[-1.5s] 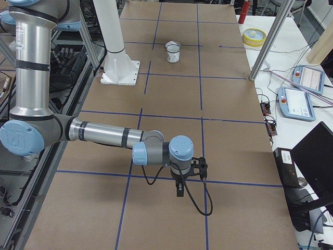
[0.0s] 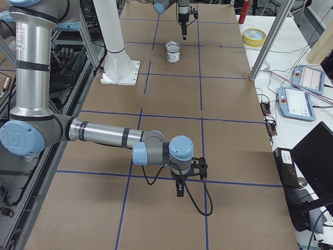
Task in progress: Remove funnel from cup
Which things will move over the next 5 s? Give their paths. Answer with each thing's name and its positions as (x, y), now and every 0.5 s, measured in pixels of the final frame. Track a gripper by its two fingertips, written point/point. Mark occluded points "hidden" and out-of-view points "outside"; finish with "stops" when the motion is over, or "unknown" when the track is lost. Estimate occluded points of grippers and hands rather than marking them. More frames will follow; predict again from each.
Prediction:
clear glass funnel: (173, 49) (173, 49) (173, 49) (174, 46) (176, 40) (182, 37) (199, 41) (208, 46) (213, 50) stops
robot's left gripper: (182, 39)/(183, 43) (177, 47)/(178, 53) (175, 50)/(175, 56) (174, 54)/(174, 55) (174, 49)/(174, 49) (186, 37)/(186, 37) (208, 42)/(209, 41) (216, 47)/(216, 47) (216, 49)/(217, 48) (213, 41)/(218, 38) (196, 33)/(199, 35)

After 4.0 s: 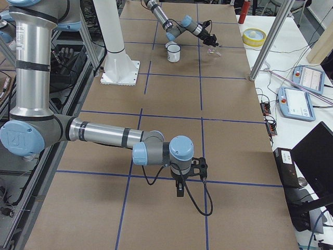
robot's left gripper: (216, 48)/(217, 48) (212, 41)/(218, 38) (196, 32)/(198, 35) (185, 27)/(186, 33) (178, 34)/(177, 39) (173, 41)/(172, 46) (171, 42)/(171, 47) (171, 42)/(171, 47) stops

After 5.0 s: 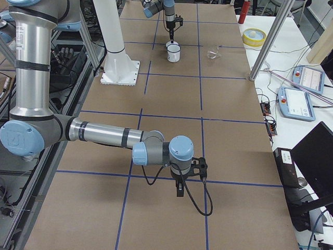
robot's left gripper: (172, 43)/(172, 45) (173, 32)/(173, 34) (175, 35)/(175, 37) (177, 42)/(177, 45) (175, 44)/(175, 46) (174, 44)/(175, 47) (173, 45)/(173, 48) (172, 46)/(173, 48) (172, 42)/(173, 48) (178, 34)/(178, 39) (190, 14)/(188, 19)

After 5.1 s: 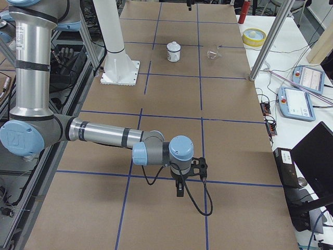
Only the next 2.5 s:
robot's left gripper: (192, 8)/(190, 14) outside/(188, 1) outside/(181, 0) stops

